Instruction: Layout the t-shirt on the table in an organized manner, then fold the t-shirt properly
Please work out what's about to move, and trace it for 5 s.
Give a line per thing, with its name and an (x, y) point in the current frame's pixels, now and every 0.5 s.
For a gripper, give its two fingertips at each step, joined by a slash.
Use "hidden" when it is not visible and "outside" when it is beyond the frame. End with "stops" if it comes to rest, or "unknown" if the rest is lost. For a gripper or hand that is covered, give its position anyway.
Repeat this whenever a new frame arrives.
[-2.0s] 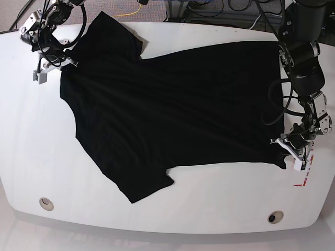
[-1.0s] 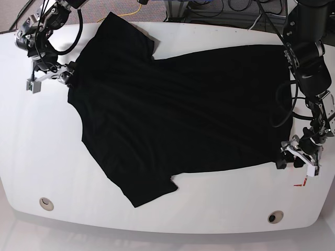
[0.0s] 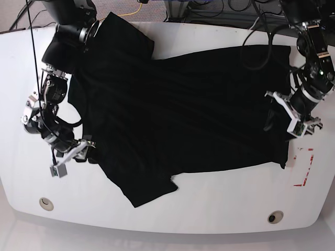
black t-shirt: (175, 108) (175, 108) (175, 108) (175, 108) (173, 109) (171, 109) (166, 110) (165, 110) (165, 110) (167, 109) (171, 107)
robot's left gripper: (283, 138)/(267, 129) (274, 105)/(273, 105) (271, 89)/(270, 89) (271, 89)/(271, 89) (271, 89)/(271, 89) (271, 89)/(271, 89) (271, 89)/(271, 89) (270, 89)/(270, 89) (261, 75)/(261, 75) (265, 72)/(264, 72) (270, 69)/(270, 69)
robot's right gripper: (98, 164)/(88, 162) (117, 172)/(115, 172) (128, 175)/(126, 175) (125, 168)/(123, 167) (118, 162)/(115, 162) (96, 160)/(94, 159) (81, 161)/(79, 160) (83, 164)/(80, 163) (87, 164)/(85, 164) (83, 169)/(81, 168) (87, 180)/(85, 179)

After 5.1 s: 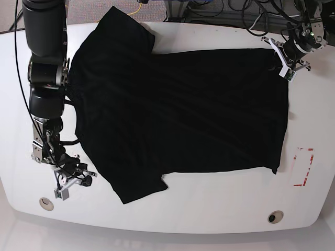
robot's left gripper: (270, 69)/(270, 69) (270, 69)/(270, 69) (270, 69)/(270, 69) (270, 68)/(270, 68) (272, 63)/(272, 63) stops
robot's right gripper: (91, 184)/(88, 184) (116, 163)/(114, 163) (112, 158)/(110, 157) (102, 158)/(100, 158) (86, 158)/(84, 158) (88, 167)/(86, 167) (114, 167)/(112, 167) (119, 155)/(117, 155) (117, 154)/(115, 153) (105, 153)/(103, 152) (99, 153)/(97, 152)

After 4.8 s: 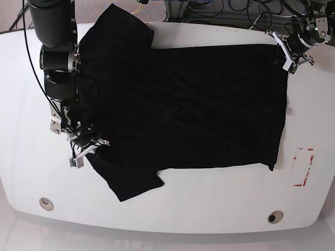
black t-shirt: (169, 102) (166, 101) (166, 100) (175, 99) stops
robot's left gripper: (274, 62)/(273, 62) (273, 61)/(273, 61) (280, 59)/(280, 59) (287, 65)/(287, 65) (292, 97)/(284, 92) (290, 123)/(280, 119) (289, 143)/(279, 140) (280, 135)/(272, 133) (274, 127)/(266, 125) (296, 130)/(286, 128) (302, 117)/(283, 114)
robot's right gripper: (101, 153)/(99, 153) (93, 153)/(92, 152) (87, 154)/(85, 154) (102, 160)/(100, 160) (105, 168)/(97, 168) (106, 156)/(97, 158) (116, 119)/(106, 121) (115, 92)/(106, 94) (105, 83)/(97, 85) (107, 84)/(99, 86) (112, 84)/(103, 86)

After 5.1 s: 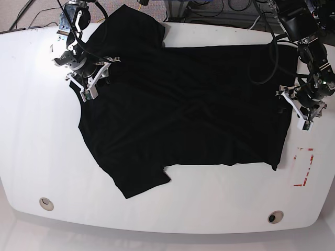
black t-shirt: (177, 100) (177, 100) (177, 100) (178, 100) (181, 98) (184, 98) stops
robot's left gripper: (298, 118)/(279, 113) (287, 117)/(269, 112) (278, 114)/(277, 114) (280, 108)/(280, 108) (296, 97)/(295, 96) (306, 94)/(306, 94) (317, 96)/(308, 94) (326, 102)/(305, 97) (326, 106)/(304, 100) (317, 91)/(295, 82) (318, 84)/(296, 75)
robot's right gripper: (112, 84)/(103, 86) (112, 84)/(103, 86) (112, 84)/(103, 86) (111, 85)/(103, 88) (112, 86)/(103, 88) (112, 86)/(104, 88) (113, 86)/(104, 88) (110, 89)/(101, 91) (100, 98)/(87, 100) (87, 84)/(68, 83) (89, 68)/(75, 63)

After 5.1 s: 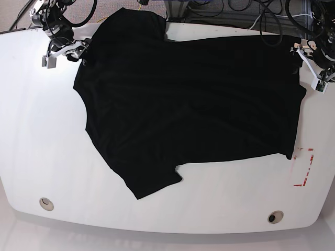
robot's left gripper: (316, 84)/(294, 75) (313, 84)/(291, 75) (312, 80)/(290, 71) (320, 63)/(301, 56) (324, 53)/(302, 46) (313, 52)/(291, 43) (305, 49)/(283, 40) (304, 46)/(283, 38) (300, 47)/(290, 43) (296, 50)/(294, 49) (296, 54)/(295, 53)
robot's right gripper: (90, 68)/(76, 63) (87, 77)/(74, 71) (96, 77)/(84, 72) (90, 70)/(90, 70) (96, 71)/(95, 71) stops

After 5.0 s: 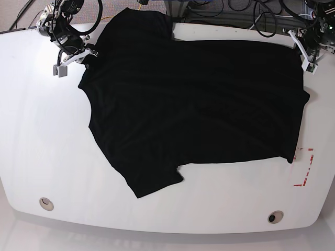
black t-shirt: (188, 98) (188, 99) (186, 101) (181, 116) (179, 121) (177, 122) (174, 123) stops
robot's left gripper: (296, 54)/(295, 54) (298, 62)/(297, 61) (299, 72)/(298, 72) (311, 90)/(310, 90) (304, 93)/(303, 93) (295, 93)/(294, 93) (289, 96)/(285, 95) (294, 103)/(278, 97) (303, 121)/(285, 115) (312, 129)/(293, 123) (319, 121)/(300, 115)
robot's right gripper: (95, 71)/(94, 71) (93, 74)/(92, 74) (91, 81)/(90, 81) (87, 95)/(86, 94) (85, 110)/(84, 109) (86, 114)/(85, 113) (85, 115)/(84, 114) (90, 122)/(76, 113) (83, 114)/(66, 107) (87, 95)/(71, 89) (90, 85)/(74, 79)

